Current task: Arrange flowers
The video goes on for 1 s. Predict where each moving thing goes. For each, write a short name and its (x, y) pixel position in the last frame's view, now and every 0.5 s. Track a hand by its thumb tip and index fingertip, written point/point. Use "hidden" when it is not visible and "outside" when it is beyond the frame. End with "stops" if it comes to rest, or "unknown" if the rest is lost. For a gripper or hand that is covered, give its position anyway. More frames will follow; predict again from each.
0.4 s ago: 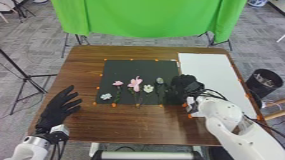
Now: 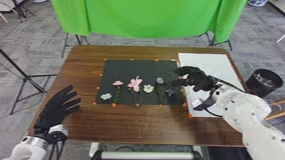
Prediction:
left hand: (80, 107)/(81, 100) (74, 99)/(72, 90) (80, 93)/(77, 83)
right hand: (171, 83)/(174, 71) (196, 81)/(198, 71) (196, 79)/(200, 70)

